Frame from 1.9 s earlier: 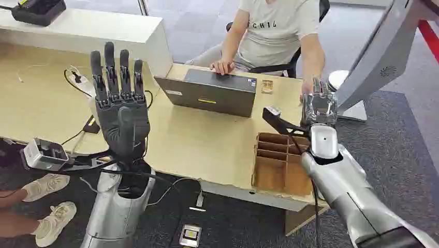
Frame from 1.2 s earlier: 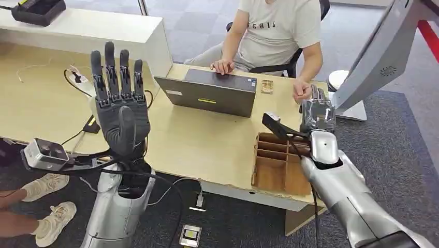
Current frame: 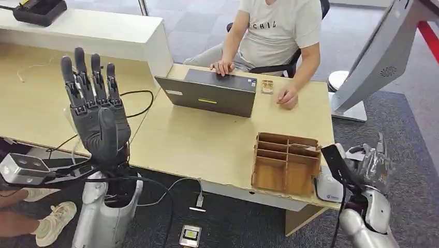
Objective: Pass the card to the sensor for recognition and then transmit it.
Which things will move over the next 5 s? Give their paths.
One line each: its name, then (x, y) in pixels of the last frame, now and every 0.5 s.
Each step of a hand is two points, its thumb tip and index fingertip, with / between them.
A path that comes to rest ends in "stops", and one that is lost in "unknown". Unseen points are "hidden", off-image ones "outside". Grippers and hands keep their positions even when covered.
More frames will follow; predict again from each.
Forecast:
small white card: (355, 157) (362, 184) (350, 183) (338, 183) (334, 182) (335, 180) (333, 162) (328, 132) (324, 103) (314, 99) (304, 102)
left robot hand: (105, 110)/(66, 58) (97, 110)/(54, 58) (97, 110)/(53, 58) (96, 111)/(52, 58) (97, 113)/(53, 58) (98, 114)/(54, 58) (103, 115)/(62, 57) (111, 114)/(74, 55) (118, 113)/(86, 54) (121, 111)/(90, 53) (123, 109)/(92, 52)
right robot hand: (348, 153)/(366, 146) (356, 180)/(372, 176) (345, 183)/(360, 177) (334, 186)/(347, 179) (330, 184)/(343, 177) (331, 179)/(344, 173) (328, 159)/(342, 153) (323, 129)/(336, 121) (319, 98)/(331, 90) (310, 94)/(321, 86) (301, 96)/(310, 89)
human hand on the right: (279, 97)/(278, 103) (279, 98)/(277, 104) (278, 98)/(277, 104) (277, 99)/(276, 104) (277, 99)/(276, 104) (277, 99)/(275, 104) (278, 93)/(278, 99) (282, 84)/(284, 90) (285, 75)/(290, 82) (288, 76)/(292, 84) (289, 80)/(293, 89)

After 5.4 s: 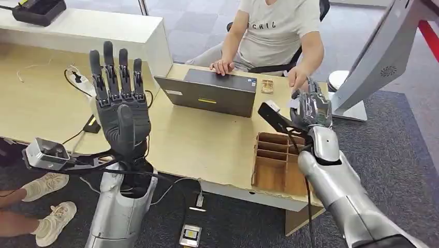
small white card: (295, 104) (290, 85) (285, 75) (279, 96) (279, 99) (277, 95) (275, 84) (275, 76) (273, 77) stops
left robot hand: (124, 108)/(94, 52) (118, 106)/(85, 54) (110, 107)/(72, 56) (94, 113)/(48, 60) (94, 114)/(48, 59) (96, 113)/(51, 55) (101, 113)/(57, 53) (105, 114)/(62, 53) stops
right robot hand: (294, 98)/(300, 91) (308, 107)/(310, 88) (318, 121)/(318, 93) (312, 151)/(319, 122) (305, 155)/(312, 129) (297, 156)/(303, 132) (289, 153)/(294, 132) (286, 150)/(289, 129) (296, 146)/(305, 122) (309, 142)/(323, 116) (306, 142)/(320, 116)
human hand on the right: (291, 84)/(294, 93) (289, 72)/(291, 79) (286, 68)/(286, 73) (277, 94)/(275, 100) (276, 97)/(274, 105) (276, 92)/(273, 100) (275, 80)/(272, 89) (275, 70)/(271, 80) (274, 71)/(270, 82) (274, 72)/(269, 84) (273, 74)/(269, 86)

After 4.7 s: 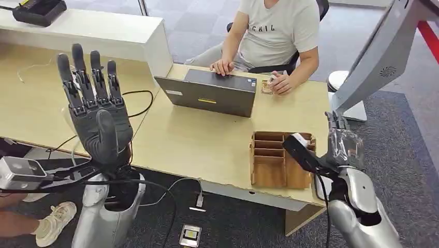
left robot hand: (104, 112)/(62, 56) (107, 114)/(66, 55) (110, 115)/(69, 53) (111, 113)/(70, 52) (109, 110)/(66, 50) stops
right robot hand: (313, 142)/(328, 114) (301, 142)/(315, 117) (290, 142)/(303, 120) (286, 141)/(294, 129) (284, 138)/(292, 127) (284, 138)/(292, 125) (284, 139)/(293, 124) (285, 141)/(295, 125) (287, 143)/(296, 133) stops

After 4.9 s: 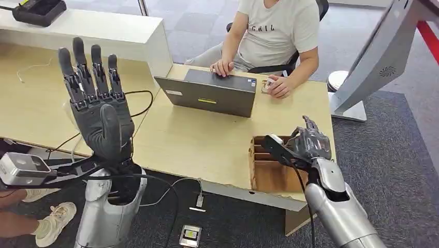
small white card: (271, 83) (271, 83) (271, 83) (271, 84) (272, 85) (281, 95) (283, 97) (285, 97) (285, 97) hidden hidden
left robot hand: (107, 107)/(64, 49) (107, 107)/(64, 49) (108, 107)/(64, 49) (110, 112)/(69, 52) (108, 113)/(66, 53) (106, 112)/(64, 53) (107, 111)/(66, 53) (109, 110)/(70, 52) (111, 109)/(74, 52) (113, 108)/(77, 53) (115, 109)/(79, 55)
right robot hand: (287, 144)/(294, 135) (286, 144)/(293, 135) (286, 144)/(293, 135) (296, 132)/(298, 123) (316, 101)/(320, 90) (316, 99)/(320, 87) (309, 79)/(313, 69) (303, 71)/(306, 61) (300, 79)/(304, 66) (299, 85)/(306, 65) (299, 93)/(308, 61)
human hand on the right: (270, 76)/(268, 89) (270, 76)/(268, 89) (270, 76)/(268, 89) (270, 76)/(268, 90) (270, 77)/(270, 90) (276, 90)/(282, 99) (283, 78)/(285, 86) (292, 70)/(294, 76) (299, 69)/(305, 72) (301, 69)/(305, 74) (289, 84)/(292, 90)

